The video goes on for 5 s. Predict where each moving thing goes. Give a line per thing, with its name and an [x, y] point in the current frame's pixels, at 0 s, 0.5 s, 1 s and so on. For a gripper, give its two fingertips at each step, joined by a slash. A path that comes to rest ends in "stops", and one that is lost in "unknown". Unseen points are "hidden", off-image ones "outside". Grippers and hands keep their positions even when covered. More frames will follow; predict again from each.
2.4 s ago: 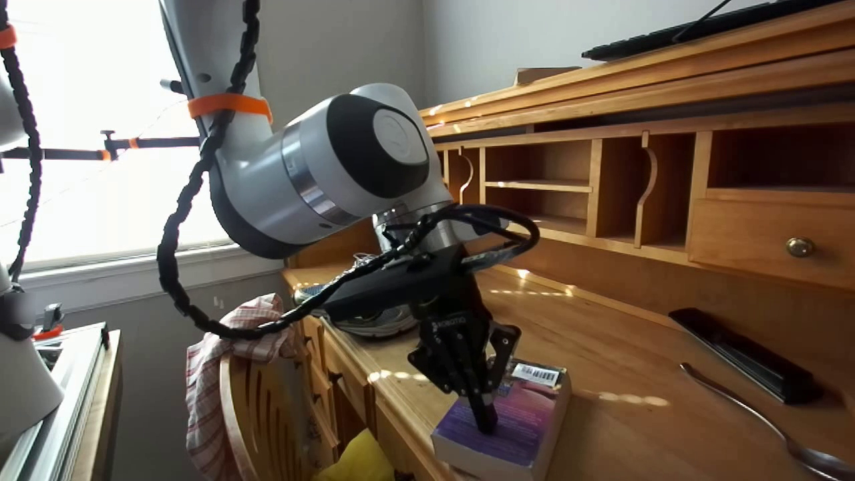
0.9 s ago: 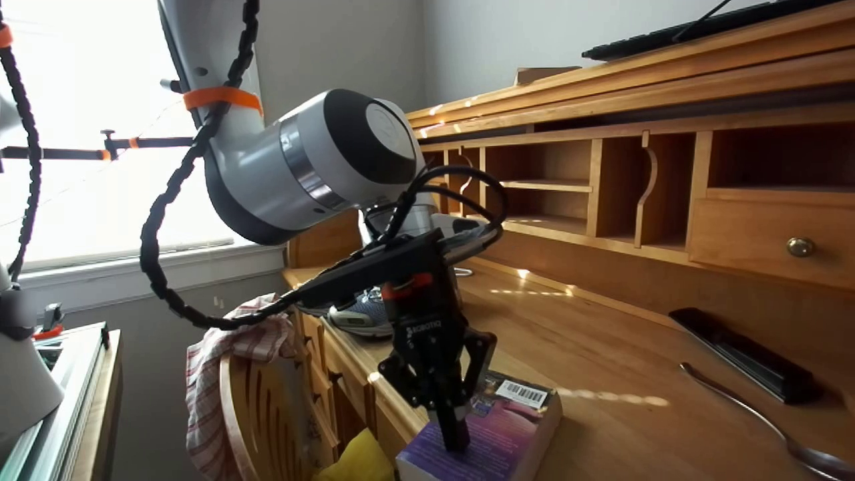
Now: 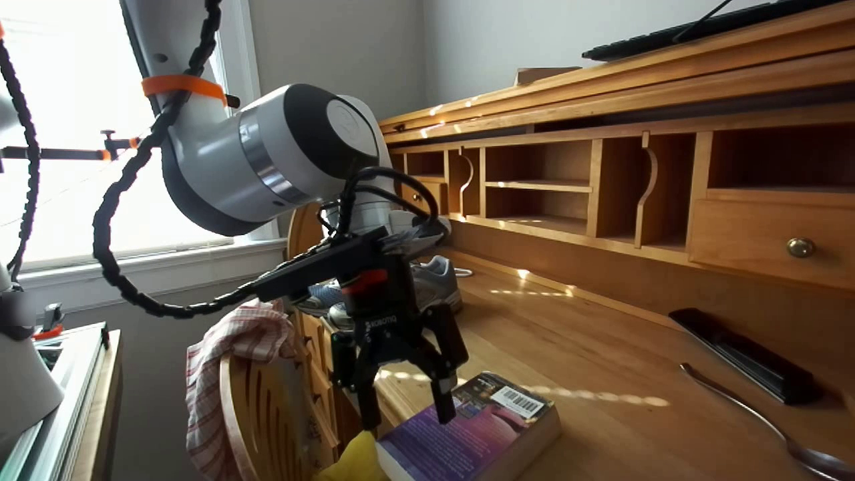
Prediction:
gripper: [450, 420]/[380, 427] [425, 421]/[365, 426] [414, 402]/[366, 413] [419, 403]/[372, 416] [424, 414]/[380, 434] [440, 414]/[399, 446] [447, 413]/[408, 455] [456, 410]/[417, 463] [469, 436]/outside [482, 455]/outside [484, 465]/outside

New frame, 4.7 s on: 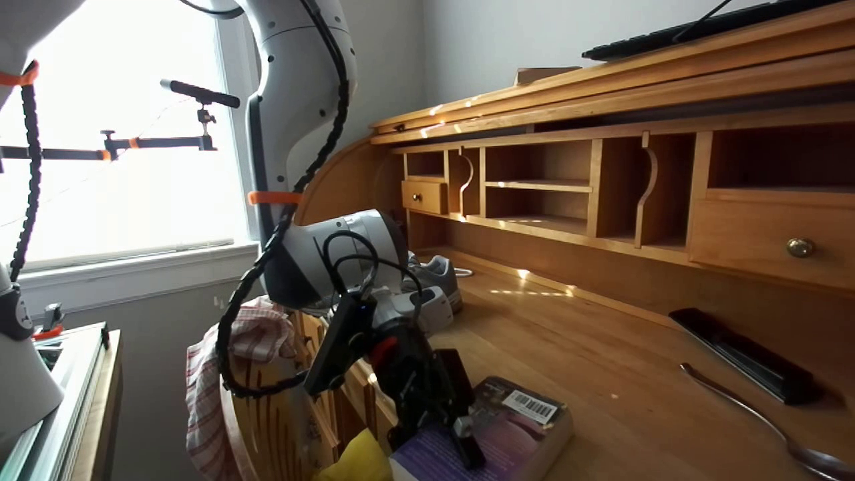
purple paperback book: [485, 444] [482, 439] [459, 417] [446, 387] [447, 335] [450, 273] [455, 215] [451, 175] [448, 128] [456, 95] [468, 76]
gripper: [483, 464]/outside [481, 461]/outside [457, 424]/[442, 444] [451, 385]/[437, 406] [457, 329]/[445, 351] [460, 262]/[451, 284] [469, 207]/[462, 229] [462, 167]/[456, 189] [457, 115]/[453, 139] [468, 81]/[465, 106] [477, 63]/[474, 88]

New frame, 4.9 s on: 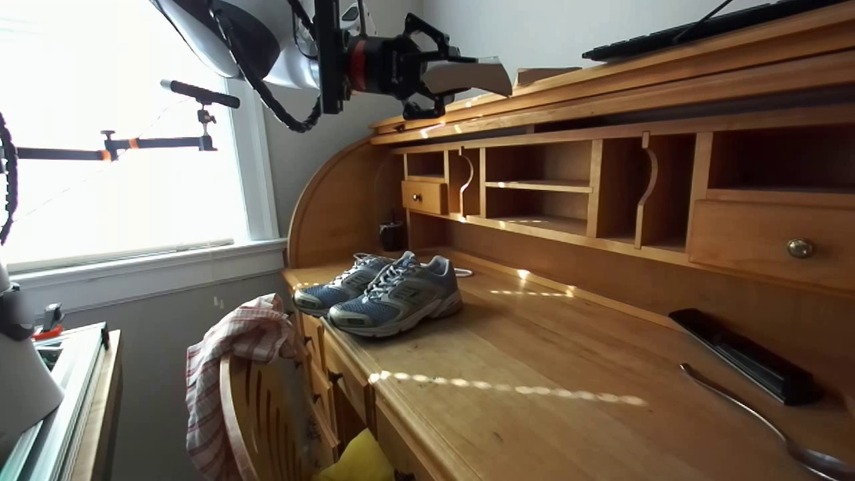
purple paperback book: [468, 76] [468, 77] [470, 60] [483, 35] [493, 18] [505, 17] [515, 30] [524, 38] [533, 42] [537, 47] [538, 49]
gripper: [477, 62]/[475, 87] [477, 64]/[474, 89] [478, 46]/[476, 71] [491, 18]/[488, 43] [500, 3]/[496, 27] outside/[507, 21] [524, 20]/[517, 41] [532, 23]/[524, 43] [543, 32]/[534, 51] [546, 38]/[536, 56] [549, 40]/[538, 57]

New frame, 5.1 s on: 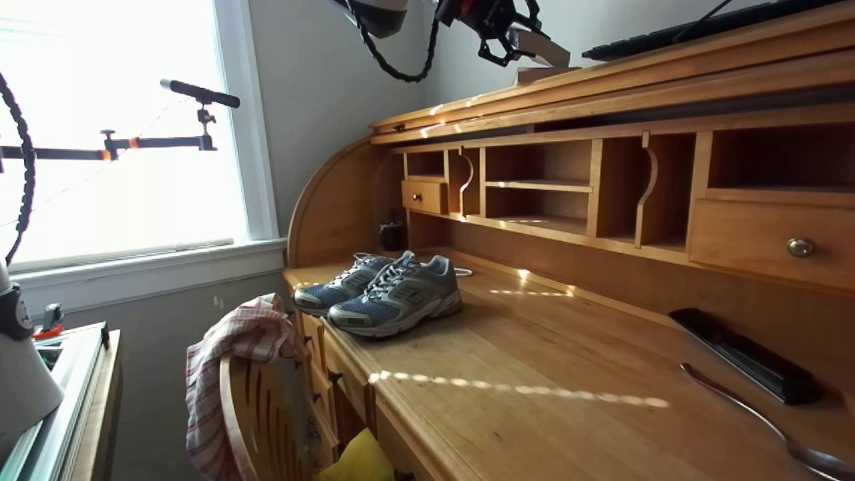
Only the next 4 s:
purple paperback book: [538, 49] [540, 51] [539, 54] [537, 57] [536, 59] [537, 71] stops
gripper: [549, 40]/[539, 57] [550, 42]/[539, 58] [555, 28]/[531, 63] [554, 19]/[524, 64] [548, 17]/[518, 62] [544, 8]/[512, 55] [521, 1]/[491, 49] outside/[466, 46] [475, 14]/[449, 56]

